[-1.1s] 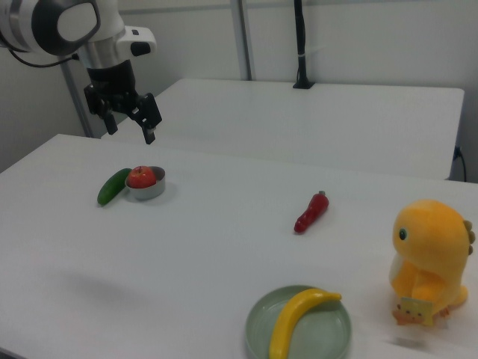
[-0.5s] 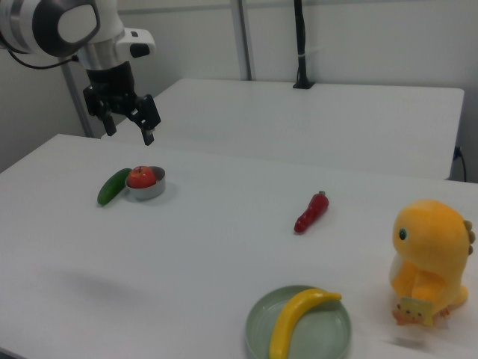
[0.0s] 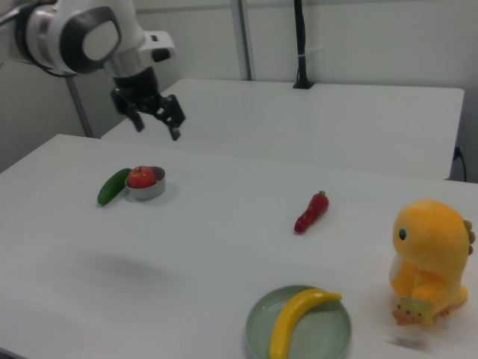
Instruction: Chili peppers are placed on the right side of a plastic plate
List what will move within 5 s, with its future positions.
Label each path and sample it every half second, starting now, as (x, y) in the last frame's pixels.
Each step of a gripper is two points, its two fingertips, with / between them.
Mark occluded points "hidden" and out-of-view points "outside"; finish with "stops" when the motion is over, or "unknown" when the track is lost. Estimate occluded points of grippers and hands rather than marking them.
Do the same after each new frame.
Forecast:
red chili pepper: (312, 212) (312, 212) (312, 212) (312, 212) (313, 213) (314, 213) (312, 208) (301, 184) (296, 188) (293, 199) (321, 270)
gripper: (177, 138)/(144, 131) (244, 144)/(214, 136) (291, 162)/(262, 153) (320, 192)/(291, 183) (331, 208)/(301, 198) (331, 215)/(309, 208) (327, 213)/(315, 209) (317, 184)/(305, 180) (292, 172)/(279, 169) (296, 191)/(279, 190) (340, 269)/(319, 267)

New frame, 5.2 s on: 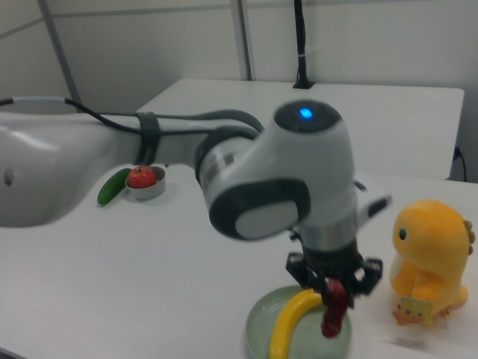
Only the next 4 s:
red chili pepper: (335, 305) (367, 349) stops
gripper: (351, 300)/(328, 298) (385, 347)/(361, 343) (392, 342)/(370, 336) (386, 344)/(362, 338) (402, 339)/(349, 327) (380, 269)/(329, 257) (318, 188)/(270, 173) (215, 133)/(173, 113) (130, 125)/(95, 111)

